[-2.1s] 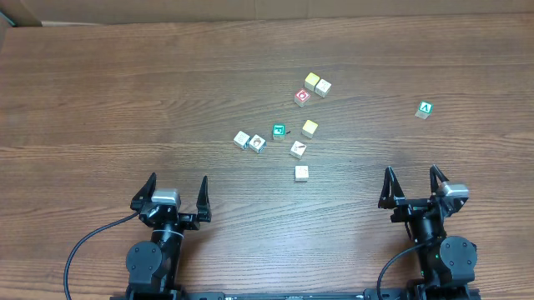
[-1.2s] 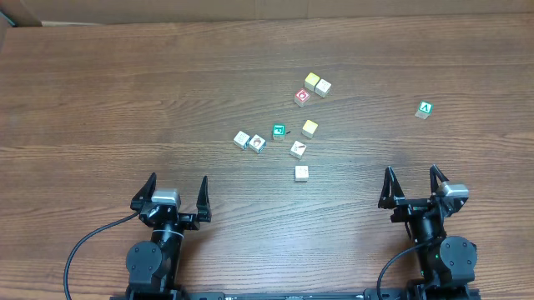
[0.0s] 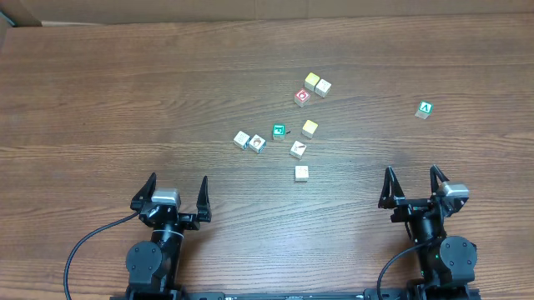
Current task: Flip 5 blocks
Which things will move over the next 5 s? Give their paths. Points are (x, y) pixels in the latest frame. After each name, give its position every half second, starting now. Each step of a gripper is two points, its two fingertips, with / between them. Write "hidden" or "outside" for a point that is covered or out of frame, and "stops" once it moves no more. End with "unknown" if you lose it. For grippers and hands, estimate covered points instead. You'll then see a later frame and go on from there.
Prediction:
robot's left gripper: (158, 176)/(202, 178) (166, 171)/(210, 178) (174, 142)/(217, 149) (190, 145)/(227, 137) (192, 145)/(229, 135) (192, 142)/(229, 133) stops
robot's right gripper: (389, 169)/(430, 167) (378, 172)/(418, 163) (355, 144)/(388, 134) (303, 167)/(335, 170) (287, 169)/(319, 164) (297, 169)/(319, 168) (288, 174)/(307, 174) (297, 170)/(307, 171) (308, 178)/(318, 179) (303, 235)/(314, 235) (307, 233)/(318, 234)

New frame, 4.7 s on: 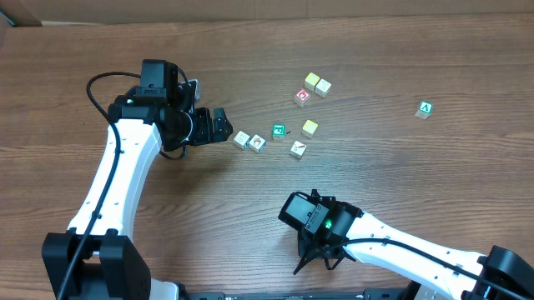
white block with brown drawing: (257, 143) (257, 143) (257, 143) (257, 143) (257, 143) (257, 143) (257, 143) hidden hidden hidden (252, 160)
robot's left gripper: (193, 139)/(229, 130) (192, 139)/(229, 130) (193, 139)/(229, 130) (192, 139)/(229, 130) (193, 139)/(229, 130) (209, 133)/(234, 130) (244, 136)/(265, 141) (262, 141)/(280, 148) (256, 148)/(272, 153) (260, 150)/(263, 151) (250, 159)/(254, 159)
robot's right gripper: (311, 246)/(321, 246) (308, 222)/(318, 223) (309, 214)/(319, 215) (306, 215)/(321, 215) (299, 201)/(322, 202) (306, 167)/(347, 176) (310, 175)/(353, 181) (309, 178)/(353, 184) (310, 179)/(353, 185) (311, 180)/(354, 187) (322, 179)/(366, 188)

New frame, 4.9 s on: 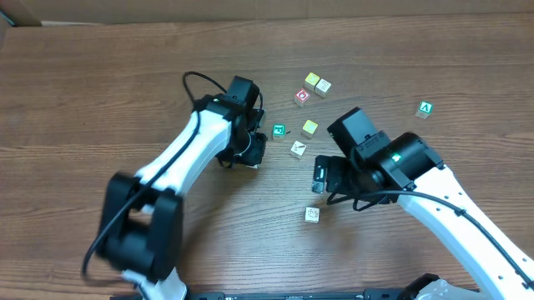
white block with brown drawing: (252, 160) hidden hidden hidden hidden hidden (297, 215) stops
robot's left gripper: (251, 159)/(255, 160) (256, 207)/(260, 208) (281, 216)/(284, 216) (287, 214)/(291, 214) (291, 214)/(295, 214) (288, 214)/(299, 214) (291, 214)/(297, 214) (293, 215)/(296, 215) (293, 216)/(295, 215) (293, 217)/(297, 216) (288, 217)/(298, 215)
robot's right gripper: (316, 181)/(359, 188) (332, 182)/(376, 193) stops

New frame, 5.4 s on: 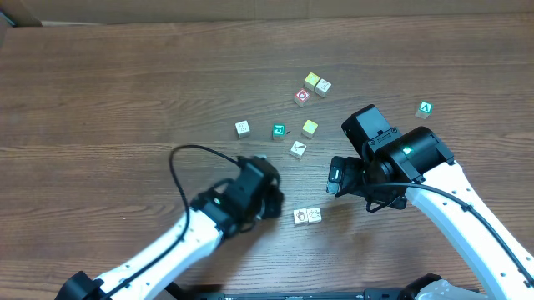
robot's left gripper: (265, 199)/(278, 197) (227, 126)/(250, 121) (243, 136)/(255, 134) (237, 137)/(242, 135) (248, 134)/(253, 134) (272, 203)/(278, 204) (274, 228)/(278, 228) (276, 231)/(281, 230) (277, 229)/(284, 228) (275, 229)/(287, 228) (278, 226)/(289, 224)

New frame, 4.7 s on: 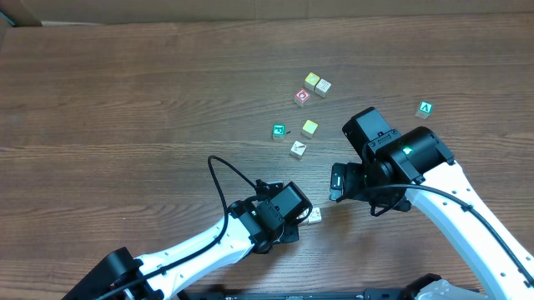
robot's left gripper: (277, 228)/(288, 227) (279, 224)/(290, 222) (278, 220)/(290, 218) (260, 217)/(265, 216) (265, 235)/(265, 235) (272, 234)/(273, 234) (264, 226)/(266, 226) (270, 223)/(270, 223) (274, 228)/(274, 228) stops

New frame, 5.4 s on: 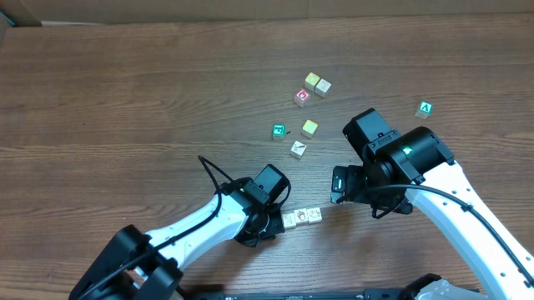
robot's left gripper: (269, 234)/(270, 234) (256, 208)/(274, 207) (255, 156)/(272, 155) (271, 131)/(291, 132) (272, 130)/(286, 131) (275, 133)/(282, 133) (260, 138)/(263, 138) (251, 184)/(255, 184) (263, 235)/(267, 234) (263, 227)/(267, 226) (266, 227)/(269, 226)

